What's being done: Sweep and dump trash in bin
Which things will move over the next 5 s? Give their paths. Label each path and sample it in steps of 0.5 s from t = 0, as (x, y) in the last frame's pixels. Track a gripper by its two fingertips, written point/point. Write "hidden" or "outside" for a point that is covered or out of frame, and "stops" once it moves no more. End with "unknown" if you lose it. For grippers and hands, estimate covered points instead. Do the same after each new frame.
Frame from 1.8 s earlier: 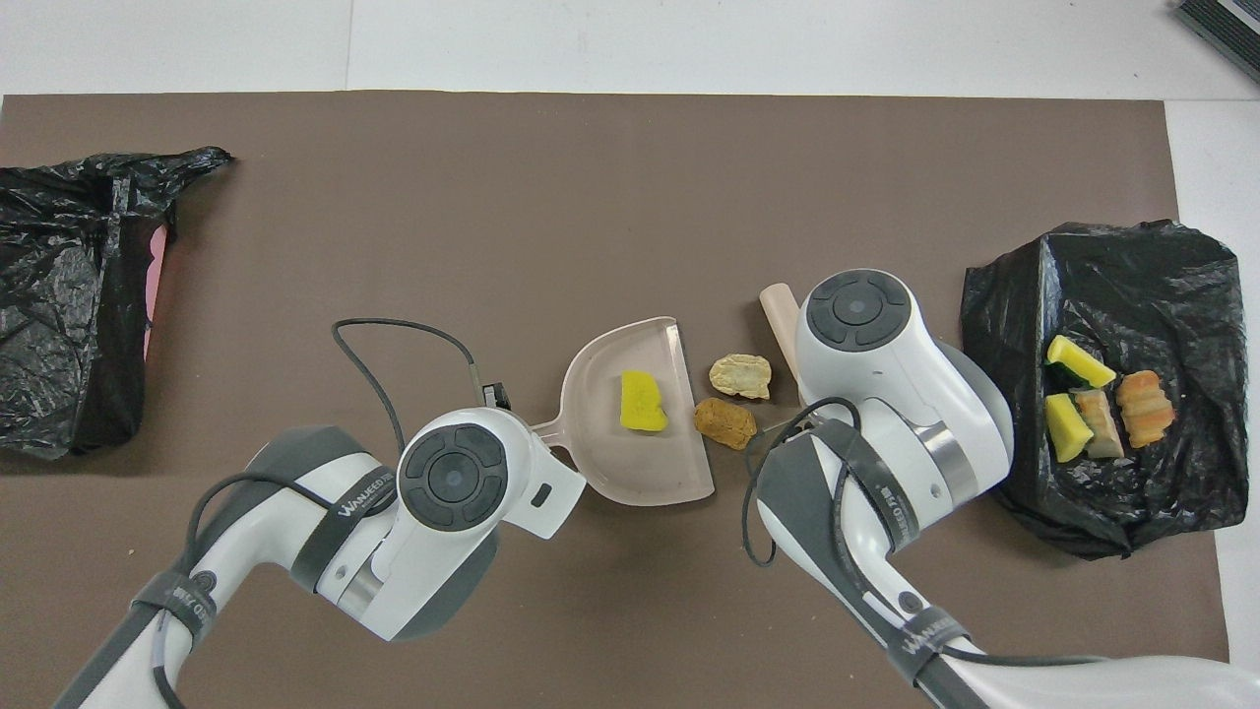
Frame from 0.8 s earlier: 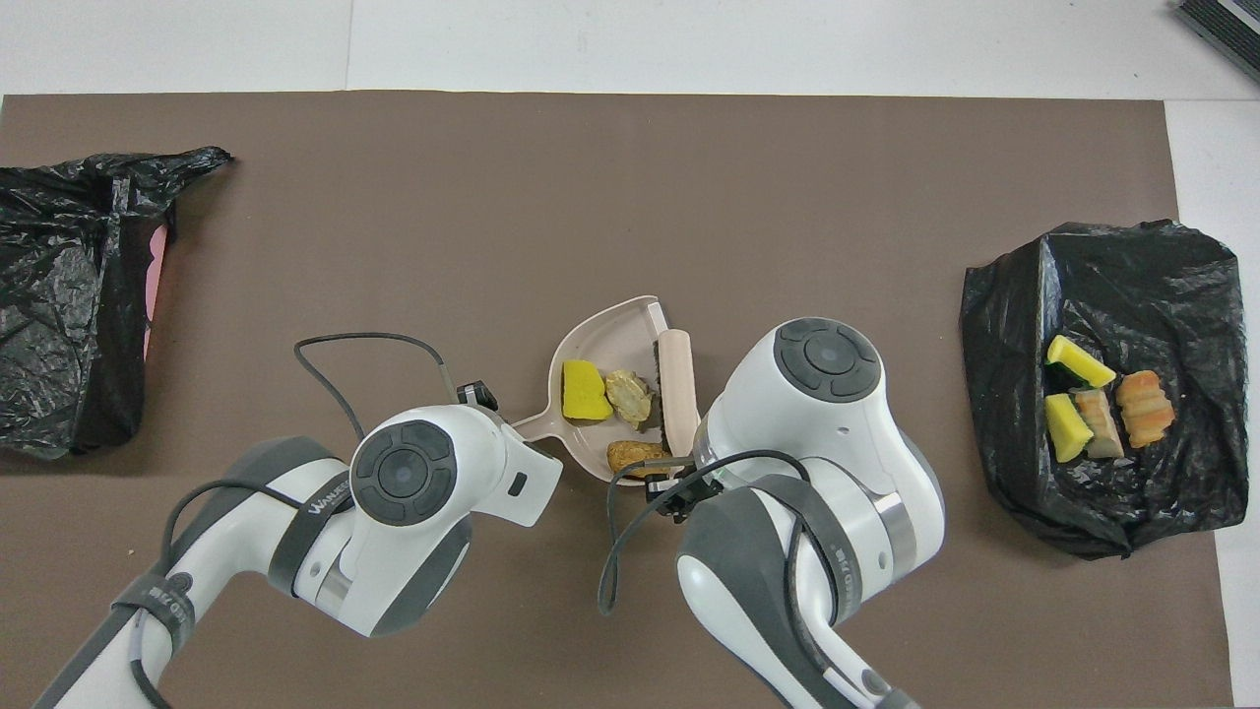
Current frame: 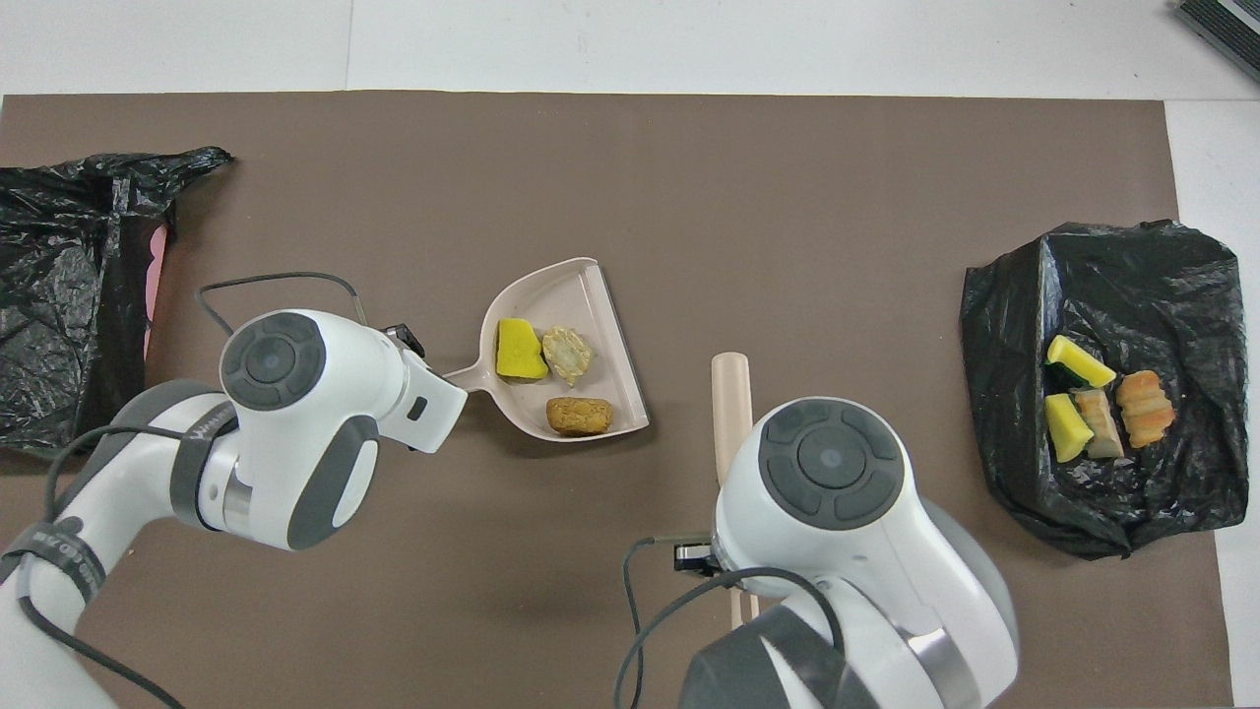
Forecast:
beige dustpan: (541, 354) (442, 292) (329, 244) (173, 252) (27, 291) (6, 290) hidden hidden hidden hidden (91, 273)
beige hand brush: (736, 494) (705, 544) (680, 579) (677, 570) stops
yellow sponge piece: (520, 349) (421, 288) (311, 242) (158, 248) (14, 276) hidden hidden hidden hidden hidden hidden
small pale croissant: (567, 354) (474, 291) (369, 243) (216, 253) (67, 286) hidden (57, 278) (57, 278) (57, 278) (57, 278) hidden
brown nugget: (579, 416) (482, 358) (372, 316) (208, 328) (51, 366) hidden (8, 356) (40, 351) (51, 346) stops
robot's left gripper: (434, 397)/(428, 374) (342, 322)/(336, 298) (189, 293)/(184, 266) (21, 299)/(18, 271) outside outside outside outside outside outside outside
robot's right gripper: (755, 568)/(730, 568) (703, 630)/(681, 631) (697, 641)/(675, 641) (694, 630)/(664, 630) (720, 570)/(642, 569) (804, 456)/(721, 446) (955, 374)/(861, 362) (1138, 353)/(1033, 339) outside/(1182, 362) outside/(1164, 379) outside/(1156, 379)

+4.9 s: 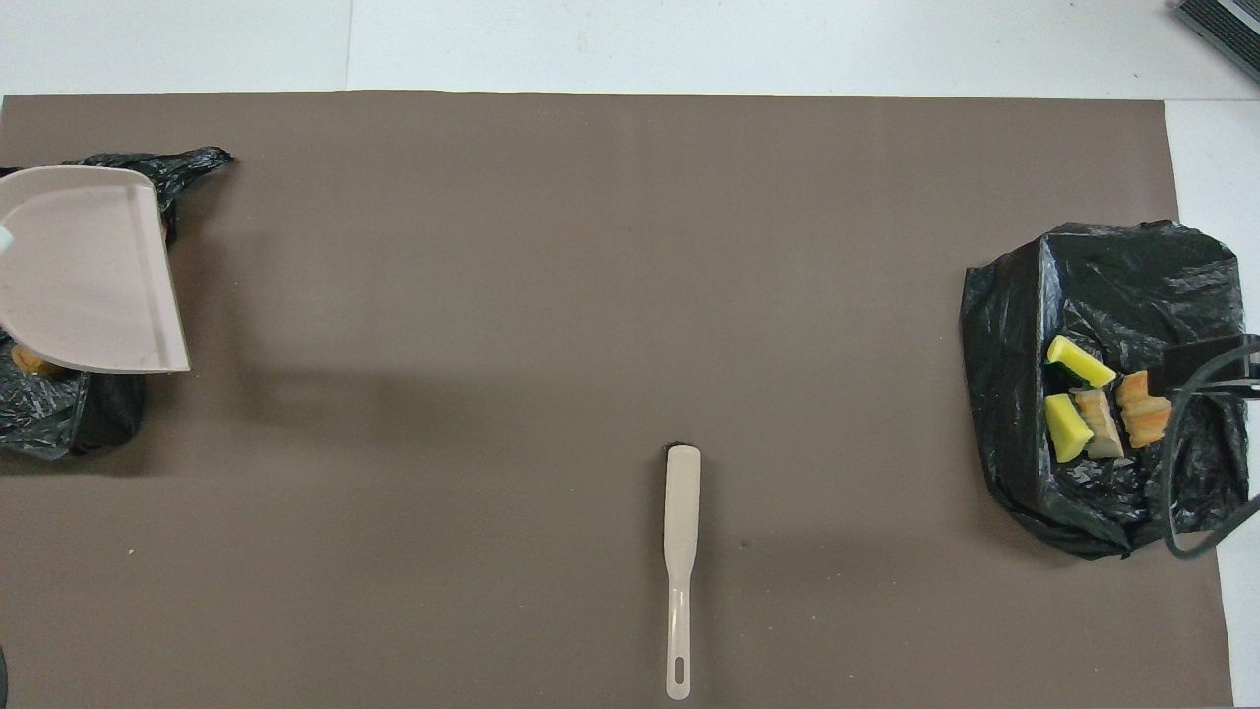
beige dustpan: (59, 270) (201, 280) (357, 276) (513, 275) (595, 282) (608, 276) stops
robot's left gripper: outside (76, 352)/(57, 330) (294, 351)/(269, 340) (487, 364)/(462, 358) (600, 377)/(576, 373) (613, 348)/(589, 347) (607, 329)/(551, 331) (505, 275)/(426, 283) (337, 239)/(253, 241) (186, 268)/(93, 257) (114, 295)/(8, 277)

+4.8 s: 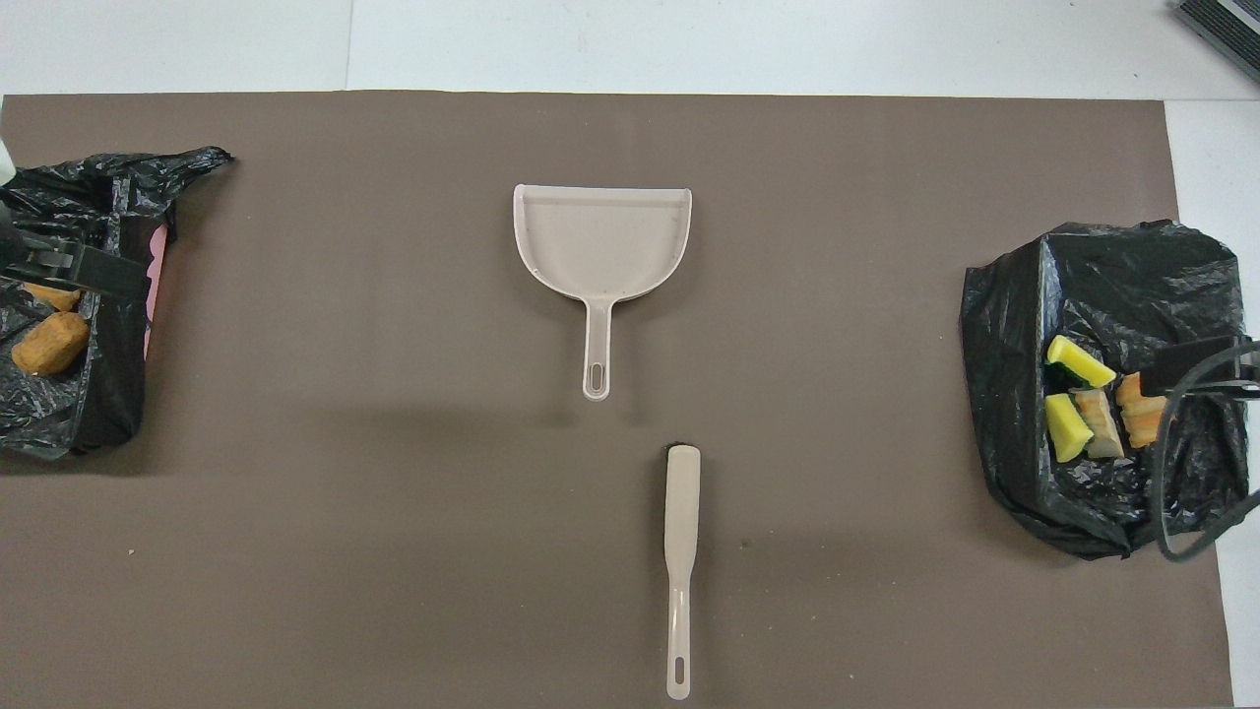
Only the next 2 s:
robot's left gripper: (137, 285)/(37, 269) (112, 311)/(6, 294) stops

